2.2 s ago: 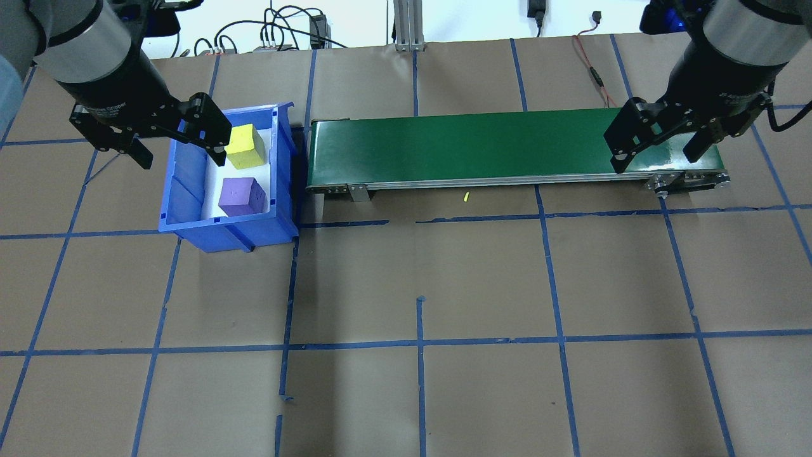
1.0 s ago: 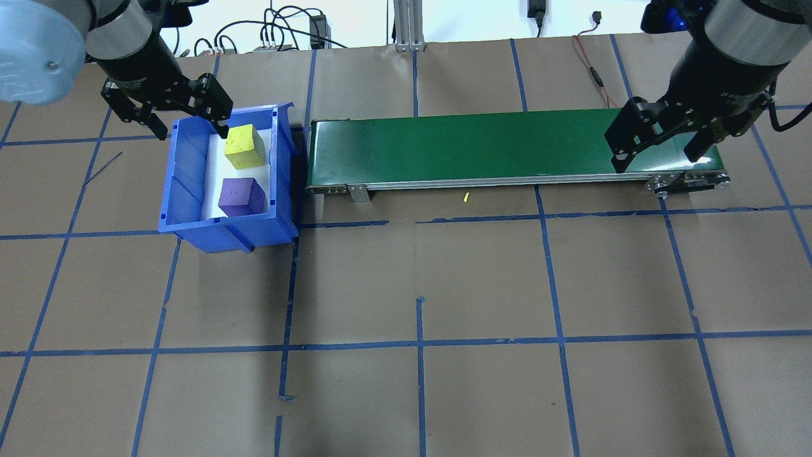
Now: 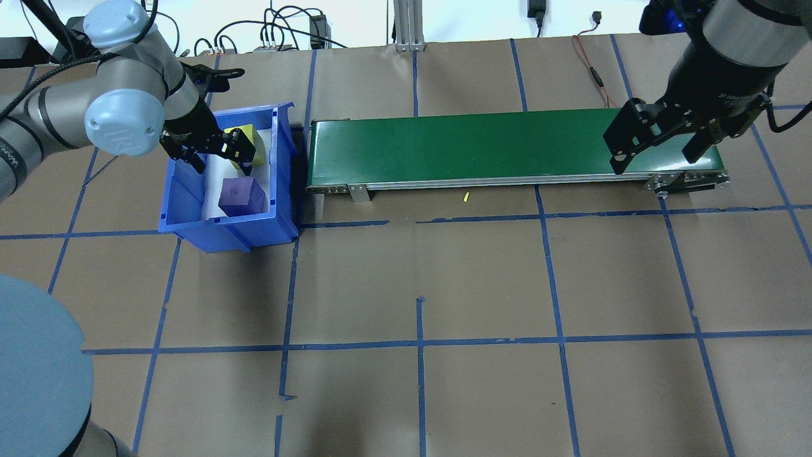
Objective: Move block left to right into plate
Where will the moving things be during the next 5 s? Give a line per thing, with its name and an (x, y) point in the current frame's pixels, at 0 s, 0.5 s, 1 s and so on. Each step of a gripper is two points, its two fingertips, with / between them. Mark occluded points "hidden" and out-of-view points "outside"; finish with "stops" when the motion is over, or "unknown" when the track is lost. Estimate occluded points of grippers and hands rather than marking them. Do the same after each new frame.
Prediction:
purple block: (242, 197) (242, 196) (233, 184) (228, 151) (252, 120) (321, 118) (333, 135) (346, 145) (361, 143) (378, 143) (394, 142)
robot's left gripper: (210, 178)/(251, 179) (232, 196)/(254, 196) (228, 182)/(244, 182) (199, 144)/(218, 144) (246, 110)/(267, 108) (311, 111)/(334, 110) (314, 132)/(354, 131) (308, 128)/(353, 126) (255, 94)/(305, 91) (217, 110)/(263, 104) (217, 125)/(260, 117)

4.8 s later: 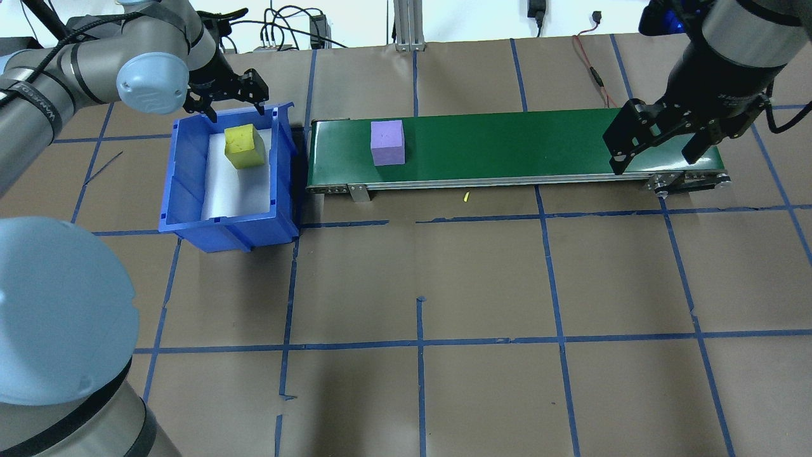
purple block: (388, 142) (405, 142) (422, 141) (438, 141) (454, 140) (472, 140) (490, 138) (508, 138) (526, 137) (548, 138) (582, 132)
yellow block: (245, 146) (245, 146) (244, 146) (235, 129) (234, 118) (293, 126) (329, 134) (335, 139) (354, 142) (369, 141) (383, 140)
robot's left gripper: (217, 119)/(261, 111) (223, 138)/(262, 131) (241, 150)/(253, 147) (228, 129)/(240, 126) (232, 119)/(246, 116) (292, 129)/(306, 128) (322, 135)/(342, 134) (313, 138)/(354, 136) (304, 130)/(350, 129) (243, 119)/(296, 117) (165, 133)/(227, 131)
robot's right gripper: (617, 168)/(685, 159) (617, 167)/(685, 158) (616, 169)/(683, 160) (603, 169)/(668, 161) (545, 137)/(593, 135) (516, 115)/(557, 122) (507, 117)/(546, 126) (505, 118)/(544, 128) (507, 123)/(538, 132) (534, 140)/(552, 141) (632, 148)/(646, 144)

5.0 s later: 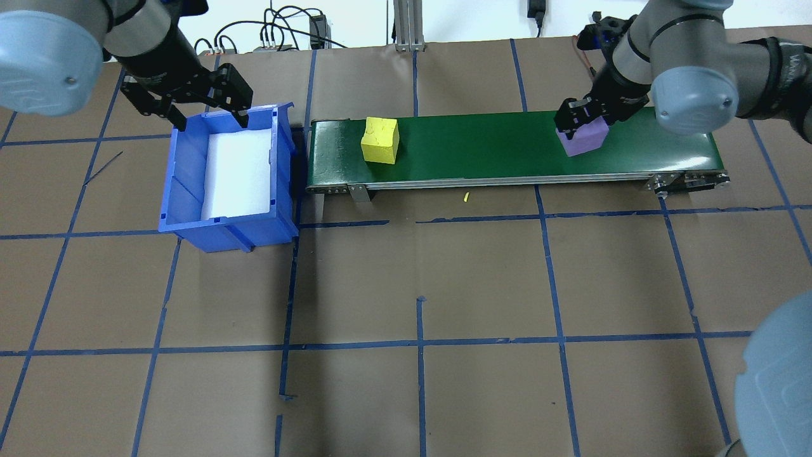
yellow block: (381, 140) (402, 138) (420, 138) (437, 137) (454, 137) (470, 137) (489, 136) (505, 135) (517, 135) (533, 133) (556, 133)
robot's left gripper: (169, 132)/(230, 129) (166, 146)/(233, 147) (161, 147)/(229, 148) (158, 162)/(228, 163) (154, 165)/(226, 166) (161, 163)/(229, 167) (154, 153)/(224, 159) (147, 158)/(216, 159) (134, 154)/(203, 153) (126, 153)/(196, 151) (121, 159)/(191, 157)
robot's right gripper: (616, 144)/(630, 141) outside outside outside outside outside (664, 136)/(706, 137) (570, 123)/(610, 131) (561, 123)/(601, 132) (558, 121)/(596, 133) (556, 121)/(592, 134)

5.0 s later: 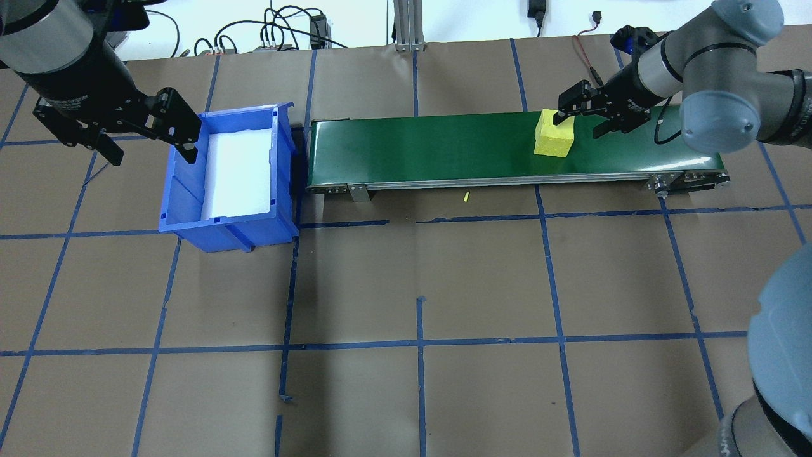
yellow block: (554, 133) (572, 134) (592, 132) (656, 132) (755, 173) hidden hidden hidden hidden hidden hidden
robot's left gripper: (121, 159)/(191, 157) (119, 163)/(189, 161) (131, 165)/(201, 165) (132, 161)/(202, 161) (132, 160)/(202, 159) (138, 163)/(208, 161) (149, 167)/(218, 165) stops
robot's right gripper: (556, 121)/(592, 134) (555, 124)/(591, 137) (573, 143)/(586, 145) (638, 135)/(650, 131) (780, 207)/(793, 202) outside outside outside outside (777, 151)/outside (568, 100)/(633, 101)

